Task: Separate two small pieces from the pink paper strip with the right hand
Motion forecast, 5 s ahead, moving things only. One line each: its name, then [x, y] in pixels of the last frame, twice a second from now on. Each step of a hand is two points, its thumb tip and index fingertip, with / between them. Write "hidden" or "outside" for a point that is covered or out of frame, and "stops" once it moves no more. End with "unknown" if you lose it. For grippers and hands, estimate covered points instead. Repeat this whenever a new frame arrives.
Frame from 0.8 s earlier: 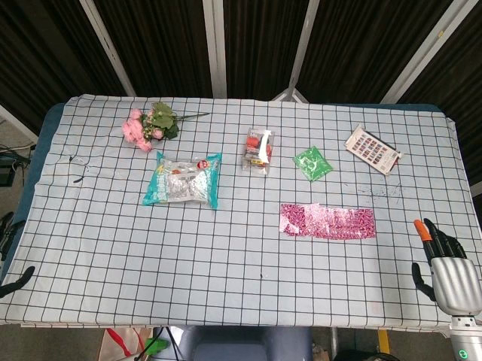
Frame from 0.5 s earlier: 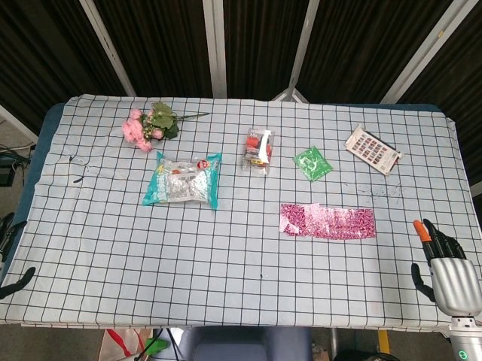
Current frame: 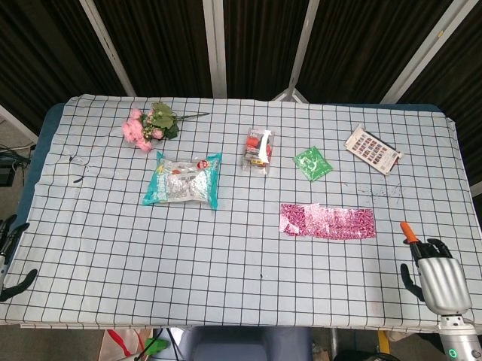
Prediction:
pink patterned paper card: [290, 218] [290, 218] [290, 218] [290, 218] [290, 218] [288, 218] [276, 220] [263, 224] stops
left robot hand: [35, 271]/[28, 225] [34, 270]/[27, 224] [34, 269]/[26, 223] [33, 267]/[24, 221] stops
right robot hand: [404, 265]/[403, 223] [371, 257]/[359, 223] [341, 250]/[325, 223] [318, 246]/[301, 220] [307, 243]/[291, 220] [302, 243]/[288, 220] [290, 246]/[275, 222] [280, 245]/[266, 222] [295, 235]/[281, 210] [313, 238]/[298, 213] [314, 242]/[300, 217]

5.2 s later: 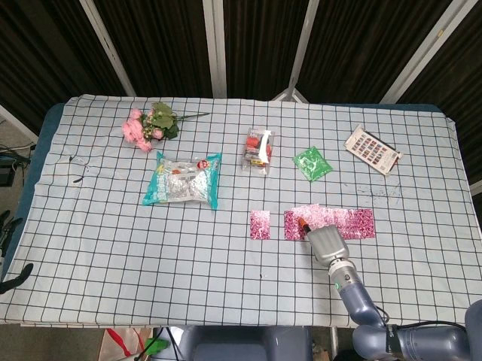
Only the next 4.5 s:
pink patterned paper card: [294, 226] [291, 232] [291, 236] [291, 238] [291, 235] [292, 247] [299, 261] stops
right robot hand: [315, 244]/[300, 219] [314, 250]/[299, 226] [313, 267]/[296, 244] [307, 262]/[291, 238] [306, 259]/[291, 235] [309, 271]/[292, 246] [316, 285]/[300, 260] [322, 265]/[306, 237] [377, 240]/[374, 202] [423, 260]/[430, 217]

